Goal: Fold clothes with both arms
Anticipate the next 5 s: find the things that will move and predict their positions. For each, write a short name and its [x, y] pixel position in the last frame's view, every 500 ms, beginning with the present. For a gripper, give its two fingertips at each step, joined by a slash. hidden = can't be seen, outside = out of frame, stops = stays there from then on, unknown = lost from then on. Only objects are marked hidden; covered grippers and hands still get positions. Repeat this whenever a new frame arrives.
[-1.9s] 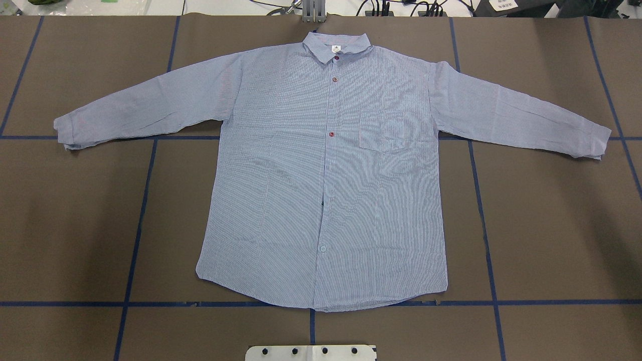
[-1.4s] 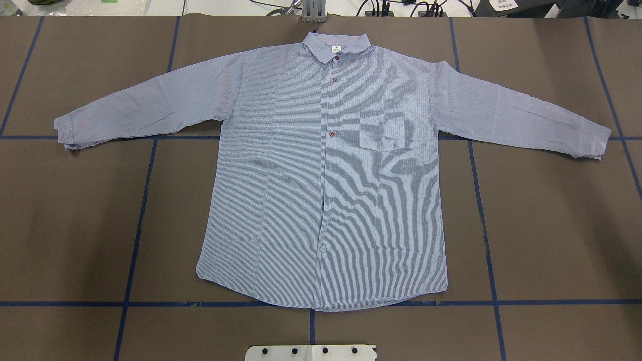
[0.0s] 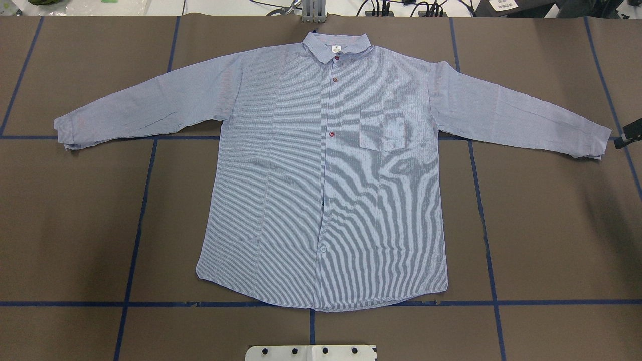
robot's right gripper: [616, 146]/outside [587, 140]/[621, 145] [583, 143]/[614, 151] [581, 152]/[609, 159] [583, 154]/[606, 159] [583, 149]/[606, 156] [587, 149]/[609, 158] [589, 151]/[609, 158] [595, 154]/[601, 156] [599, 146]/[599, 146] [553, 99]/[553, 99]

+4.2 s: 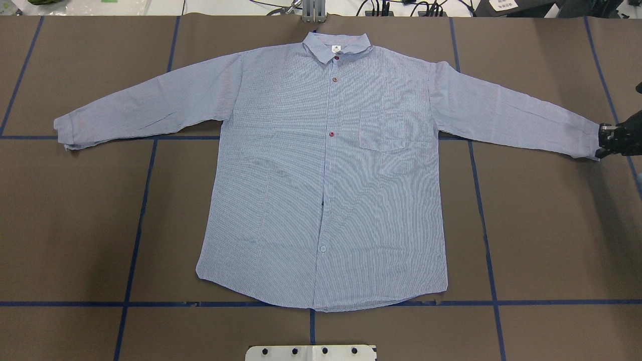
light blue striped shirt: [329, 163] [324, 164] [319, 164] [309, 167] [303, 169] stops
robot's left gripper: outside outside outside outside outside outside outside outside outside/[6, 128] [32, 136]/[57, 129] [55, 143]/[74, 139]
robot's right gripper: [598, 155]/[598, 155] [596, 131]/[596, 132] [521, 93]/[522, 93] [398, 86]/[398, 86] [296, 88]/[296, 88] [276, 91]/[276, 91] [258, 92]/[275, 99] [256, 84]/[292, 100] [334, 89]/[367, 108] [382, 90]/[415, 108] [394, 94]/[427, 111]

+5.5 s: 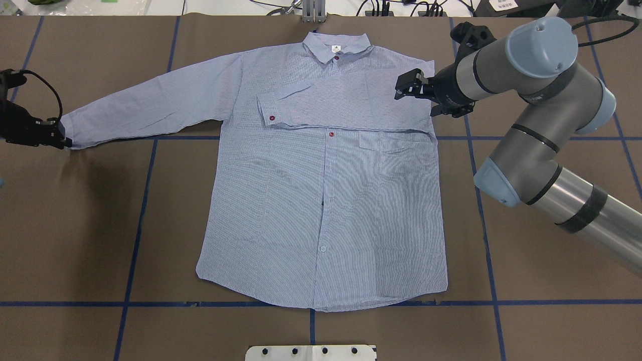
light blue striped shirt: [302, 169] [304, 169] [311, 170] [322, 174] [326, 177] stops
robot's left gripper: [65, 146]/[73, 144] [73, 140]/[73, 140] [121, 89]/[121, 89] [244, 64]/[245, 64] [344, 75]/[344, 75] [369, 95]/[369, 94] [369, 100]/[390, 85] [315, 120]/[349, 100] [228, 133]/[263, 124] [199, 134]/[233, 127] [194, 131]/[228, 122]
robot's right gripper: [397, 97]/[430, 112] [398, 97]/[431, 112] [423, 92]/[455, 108] [477, 92]/[509, 106] [497, 91]/[529, 106] [500, 89]/[532, 105] [499, 89]/[531, 105] [455, 115]/[486, 135] [414, 198]/[446, 221] [416, 249]/[446, 275] [427, 259]/[455, 283]

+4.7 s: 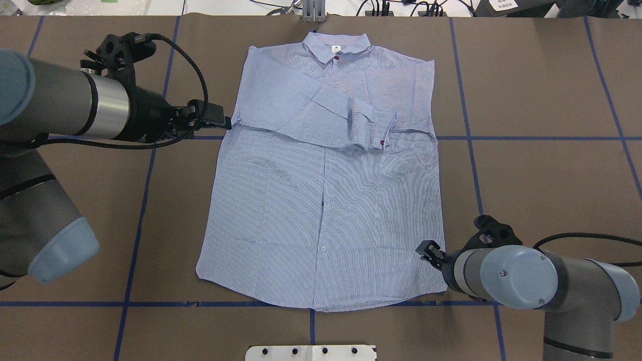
robot's left gripper: [196, 133]/[230, 125] [193, 130]/[228, 122] [194, 130]/[228, 121] [193, 130]/[228, 121] [193, 130]/[228, 120] [193, 131]/[228, 120] [188, 154]/[224, 141] [174, 224]/[212, 210] [182, 254]/[217, 240] [187, 263]/[218, 252] [189, 271]/[217, 261]
robot's right gripper: [424, 256]/[453, 281] [428, 263]/[454, 285] [428, 275]/[453, 296] [431, 280]/[453, 298] [434, 283]/[451, 297] [440, 290]/[442, 291] stops

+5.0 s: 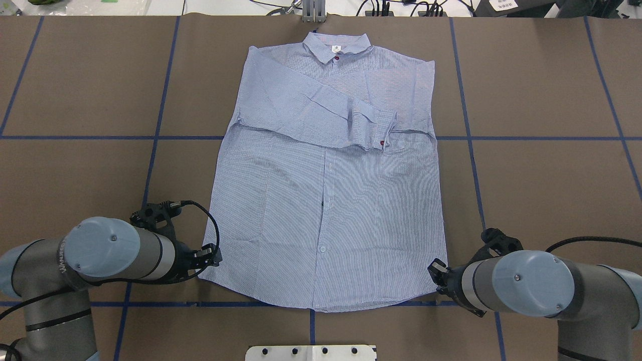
light blue striped shirt: [329, 178] [329, 178] [329, 178] [329, 178] [329, 178] [328, 185] [327, 200] [326, 205] [324, 176] [324, 148] [322, 139]
robot's left gripper: [189, 271]/[217, 262] [191, 274]/[216, 266] [192, 274]/[215, 267] [195, 274]/[211, 268] [198, 273]/[208, 269] [206, 271]/[206, 271] [209, 312]/[210, 312] [210, 319]/[210, 319] [196, 248]/[197, 248] [188, 186]/[188, 186] [196, 139]/[196, 138]
robot's right gripper: [441, 288]/[441, 289] [441, 287]/[441, 287] [441, 287]/[442, 287] [442, 287]/[442, 287] [443, 287]/[443, 287] [443, 286]/[443, 286] [452, 288]/[452, 289] [452, 286]/[452, 286] [454, 223]/[455, 224] [465, 161]/[465, 162] [448, 124]/[448, 124]

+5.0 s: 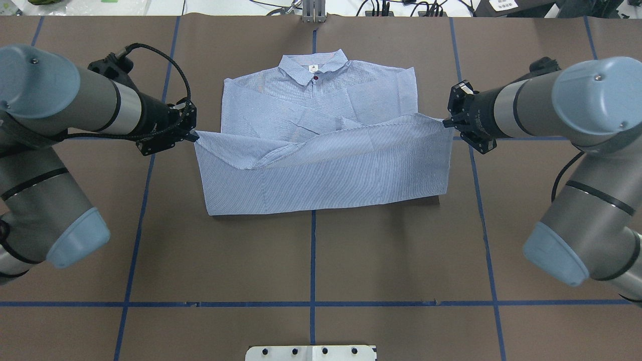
light blue striped shirt: [322, 138] [324, 135] [323, 130] [322, 126] stops
robot's left gripper: [196, 137]/[196, 137] [206, 115]/[206, 115] [214, 95]/[214, 95] [212, 89]/[212, 89] [214, 88]/[214, 88] [214, 86]/[215, 85] [202, 76]/[210, 71] [197, 73]/[205, 68] [196, 74]/[203, 68] [194, 74]/[202, 69] [189, 77]/[197, 72]
robot's right gripper: [447, 123]/[447, 123] [438, 98]/[438, 98] [428, 87]/[428, 88] [428, 80]/[428, 80] [430, 78]/[430, 79] [430, 79]/[430, 80] [424, 67]/[429, 77] [418, 69]/[430, 91] [427, 138]/[440, 161] [430, 161]/[442, 183] [429, 163]/[439, 180]

